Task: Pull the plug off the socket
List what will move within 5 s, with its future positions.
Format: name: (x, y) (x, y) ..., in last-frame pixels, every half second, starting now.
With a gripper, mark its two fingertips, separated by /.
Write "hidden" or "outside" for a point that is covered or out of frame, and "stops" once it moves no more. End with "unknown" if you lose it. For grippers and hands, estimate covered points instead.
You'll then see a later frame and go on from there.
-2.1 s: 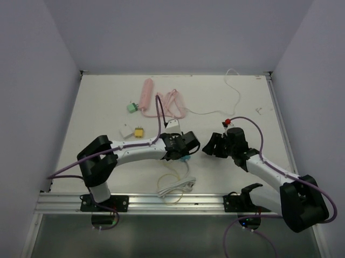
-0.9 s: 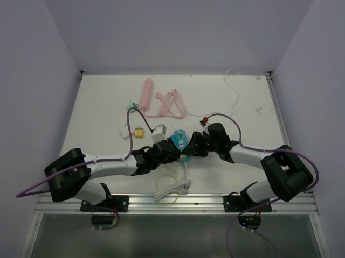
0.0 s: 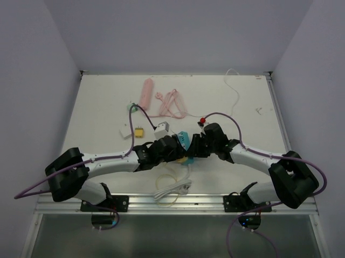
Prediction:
teal power strip: (187, 148) (187, 148) (188, 148) (191, 143) stops
yellow charger with yellow cable: (182, 159) (183, 159) (181, 158) (173, 155) (159, 145) (161, 144) (167, 149) stops
blue plug adapter: (180, 141) (180, 143) (180, 143) (182, 141) (183, 141) (183, 142) (183, 142) (182, 144) (182, 144) (179, 144) (169, 140)
robot's left gripper: (175, 154)/(185, 151) (177, 158)/(183, 157) (177, 157)/(182, 156) (174, 157)/(179, 155) (153, 143)/(158, 140) (153, 140)/(167, 134) (137, 129)/(154, 124) (166, 139)/(181, 137) (178, 142)/(185, 140) (180, 141)/(182, 140) (169, 139)/(171, 138)
robot's right gripper: (186, 154)/(190, 154) (187, 155)/(191, 155) (188, 154)/(192, 154) (192, 149)/(196, 149) (192, 148)/(197, 149) (192, 149)/(197, 149) (192, 149)/(197, 149) (191, 150)/(196, 150) (191, 150)/(196, 150) (191, 150)/(195, 150) (193, 149)/(198, 149)

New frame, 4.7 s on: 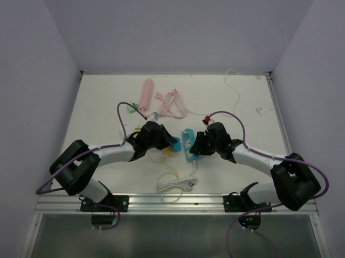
blue plug adapter: (175, 144) (163, 136) (160, 133) (157, 132) (157, 132) hidden hidden hidden hidden hidden (157, 132)
robot's left gripper: (174, 142)/(176, 141) (161, 134)/(163, 133) (153, 129)/(158, 126) (152, 125)/(165, 119) (167, 124)/(180, 133) (179, 127)/(185, 136) (184, 132)/(187, 137) (187, 137)/(187, 138) (186, 136)/(186, 137) (182, 135)/(183, 135) (179, 133)/(179, 133)

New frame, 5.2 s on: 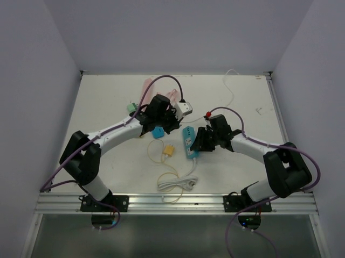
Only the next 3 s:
teal power strip: (190, 142) (195, 143) (200, 146) (203, 147) stops
robot's left gripper: (179, 127)/(179, 127) (170, 124)/(173, 127) (167, 123)/(178, 129) (133, 101)/(153, 105) (58, 106)/(83, 100) (34, 120)/(60, 111) (37, 121)/(63, 112)
robot's right gripper: (193, 149)/(198, 150) (196, 149)/(201, 150) (199, 152)/(208, 154) (210, 136)/(227, 137) (259, 115)/(284, 120) (285, 124)/(313, 130) (285, 124)/(313, 131)

